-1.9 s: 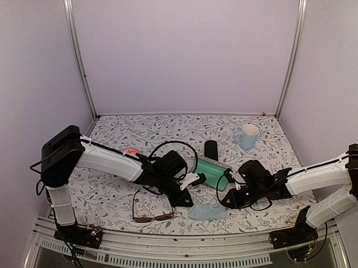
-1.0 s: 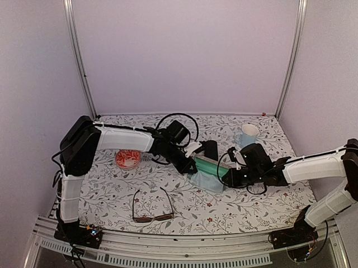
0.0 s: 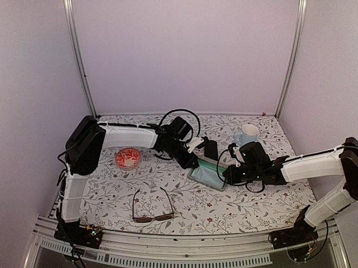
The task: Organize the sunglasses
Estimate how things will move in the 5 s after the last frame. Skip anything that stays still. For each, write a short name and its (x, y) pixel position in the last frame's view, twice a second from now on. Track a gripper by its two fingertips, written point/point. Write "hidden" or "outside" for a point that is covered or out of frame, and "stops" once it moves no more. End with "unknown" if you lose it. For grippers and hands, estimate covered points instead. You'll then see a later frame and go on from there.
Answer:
robot's left gripper: (197, 166)/(197, 166) (197, 167)/(197, 167) (196, 167)/(196, 167) (196, 166)/(197, 167) (194, 167)/(197, 170) (197, 166)/(201, 170) (201, 172)/(205, 176) (200, 173)/(204, 177) (198, 174)/(202, 178) (197, 172)/(201, 176) (197, 166)/(202, 171)
robot's right gripper: (224, 173)/(224, 173) (224, 174)/(224, 174) (224, 173)/(224, 173) (223, 173)/(225, 173) (219, 175)/(222, 175) (215, 179)/(218, 179) (215, 181)/(217, 181) (215, 182)/(216, 181) (217, 182)/(218, 182) (219, 180)/(220, 180) (218, 179)/(221, 179)

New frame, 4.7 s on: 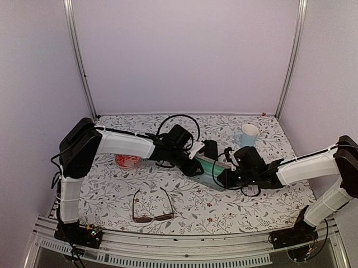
brown sunglasses: (153, 212) (153, 212) (153, 212) (153, 212) (153, 212) (153, 212) (156, 212) (161, 211) (166, 208) (172, 193) (176, 181)
robot's left gripper: (198, 168)/(202, 173) (186, 159)/(193, 165) (165, 150)/(175, 155) (149, 165)/(161, 171) (131, 176)/(145, 181) (128, 177)/(142, 180) (128, 176)/(142, 181) (129, 175)/(144, 179) (133, 169)/(148, 173) (137, 154)/(150, 158) (140, 156)/(149, 160)
robot's right gripper: (218, 178)/(220, 178) (220, 175)/(223, 175) (221, 156)/(229, 156) (211, 163)/(223, 160) (172, 194)/(184, 188) (163, 199)/(170, 196) (166, 199)/(170, 198) (169, 200)/(171, 199) (176, 194)/(177, 194) (187, 175)/(188, 175) (189, 164)/(190, 164)

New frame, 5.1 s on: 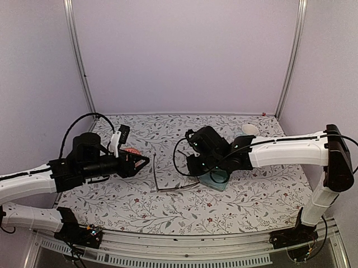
brown sunglasses: (176, 180) (176, 179) (178, 180) (181, 183) (183, 185) (184, 186) (184, 187) (184, 187) (187, 188) (190, 181) (191, 179)
robot's left gripper: (142, 158)/(149, 161) (151, 164)/(155, 166) (161, 174)/(162, 175) (172, 179)/(173, 179) (167, 174)/(173, 180) (167, 181)/(173, 198) (176, 190)/(179, 205) (177, 193)/(180, 208) (174, 186)/(182, 205) (166, 183)/(176, 187) (172, 186)/(178, 187)
robot's right gripper: (190, 164)/(190, 163) (189, 163)/(190, 163) (190, 165)/(191, 165) (191, 167)/(192, 166) (193, 166)/(193, 166) (192, 168)/(192, 168) (190, 170)/(191, 169) (190, 170)/(191, 170) (194, 172)/(195, 172) (200, 162)/(201, 162) (201, 161)/(202, 161)

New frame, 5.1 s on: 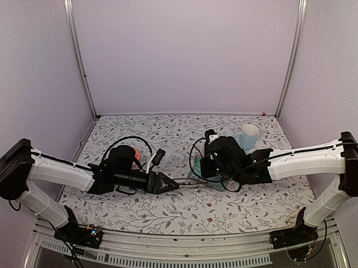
brown sunglasses: (191, 179) (191, 179) (190, 180) (188, 180) (187, 181) (186, 182) (187, 186) (188, 189) (188, 191) stops
robot's left gripper: (172, 186)/(178, 186) (174, 185)/(178, 185) (175, 185)/(179, 185) (175, 185)/(179, 186) (175, 185)/(179, 187) (176, 186)/(179, 189) (177, 189)/(180, 191) (177, 192)/(180, 193) (179, 193)/(182, 193) stops
robot's right gripper: (201, 162)/(202, 161) (201, 162)/(202, 161) (195, 169)/(202, 167) (186, 180)/(195, 175) (183, 189)/(190, 181) (186, 192)/(196, 177) (183, 198)/(190, 187) (184, 199)/(191, 186) (186, 200)/(191, 189) (186, 200)/(191, 189) (187, 200)/(190, 192)

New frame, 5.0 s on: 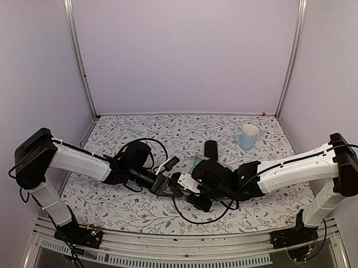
brown sunglasses: (189, 192) (189, 192) (190, 194) (201, 187) (208, 191) stops
robot's left gripper: (179, 195)/(182, 195) (179, 195)/(182, 195) (178, 195)/(182, 195) (167, 186)/(172, 185) (164, 183)/(169, 183) (164, 185)/(169, 185) (175, 183)/(181, 184) (187, 183)/(195, 184) (191, 186)/(198, 187) (192, 190)/(196, 190) (195, 189)/(196, 189)
robot's right gripper: (187, 200)/(190, 192) (187, 200)/(191, 193) (190, 202)/(194, 195) (201, 192)/(205, 185) (202, 179)/(208, 169) (212, 197)/(219, 187) (220, 192)/(231, 184) (218, 197)/(229, 192) (217, 198)/(226, 194) stops

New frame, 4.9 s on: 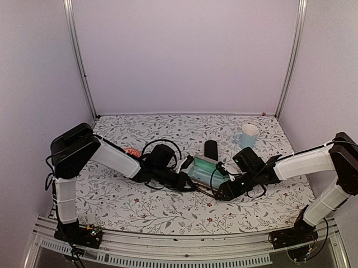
brown sunglasses: (208, 190) (208, 190) (208, 189) (208, 189) (208, 189) (208, 182) (208, 176) stops
robot's left gripper: (195, 189)/(196, 189) (194, 191)/(195, 191) (194, 191)/(194, 191) (194, 192)/(194, 192) (189, 189)/(193, 190) (176, 179)/(181, 179) (173, 176)/(178, 176) (172, 177)/(177, 177) stops
robot's right gripper: (215, 197)/(223, 194) (214, 200)/(223, 195) (209, 203)/(219, 196) (210, 204)/(219, 196) (212, 203)/(220, 196) (208, 194)/(216, 186) (209, 177)/(216, 169) (211, 182)/(217, 174) (211, 183)/(217, 174) (210, 184)/(218, 173) (208, 177)/(216, 167)

